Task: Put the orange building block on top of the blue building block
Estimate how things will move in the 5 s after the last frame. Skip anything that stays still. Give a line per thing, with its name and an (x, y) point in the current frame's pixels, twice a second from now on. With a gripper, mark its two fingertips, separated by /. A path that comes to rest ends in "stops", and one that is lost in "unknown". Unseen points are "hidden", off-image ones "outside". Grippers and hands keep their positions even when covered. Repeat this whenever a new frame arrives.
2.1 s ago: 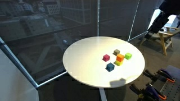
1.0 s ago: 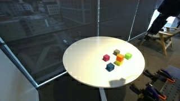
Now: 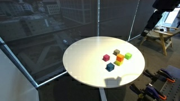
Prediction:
gripper: (145, 31)/(142, 36) (142, 26)/(138, 30) (138, 25)/(133, 29) (133, 26)/(128, 29) (129, 28)/(124, 31) (129, 30)/(123, 33) (127, 34)/(122, 37) (125, 38)/(120, 41) (125, 42)/(119, 45) (125, 44)/(120, 47) (126, 46)/(121, 49)

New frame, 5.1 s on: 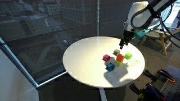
gripper: (126, 46)/(121, 49) (126, 46)/(121, 49) (127, 49)/(122, 53) (126, 51)/(121, 55) (125, 52)/(120, 56) (124, 53)/(120, 57) (124, 53)/(119, 57) (124, 54)/(119, 58) (123, 56)/(120, 59) (123, 56)/(120, 58) (124, 56)/(122, 58)

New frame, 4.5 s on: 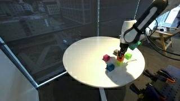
orange block: (120, 58) (121, 57) (122, 56) (120, 56) (118, 56) (117, 57) (115, 59) (114, 60) (113, 62) (113, 63) (113, 64)
gripper: (123, 56)/(120, 58) (124, 56)/(122, 58) (124, 54)/(122, 57) (123, 54)/(121, 57) (121, 54)/(119, 57) (119, 55)/(116, 58) (118, 57)/(115, 60) (116, 58)/(114, 61) (114, 59)/(112, 62) (115, 60)/(113, 63) (116, 58)/(112, 64)

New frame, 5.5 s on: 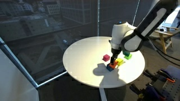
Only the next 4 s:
gripper: (116, 58)/(113, 64) (116, 58)/(113, 64) (119, 56)/(115, 63) (124, 56)/(121, 62) (128, 56)/(125, 62) (129, 54)/(125, 60) (129, 52)/(124, 57) (129, 49)/(124, 54) (130, 50)/(125, 54)

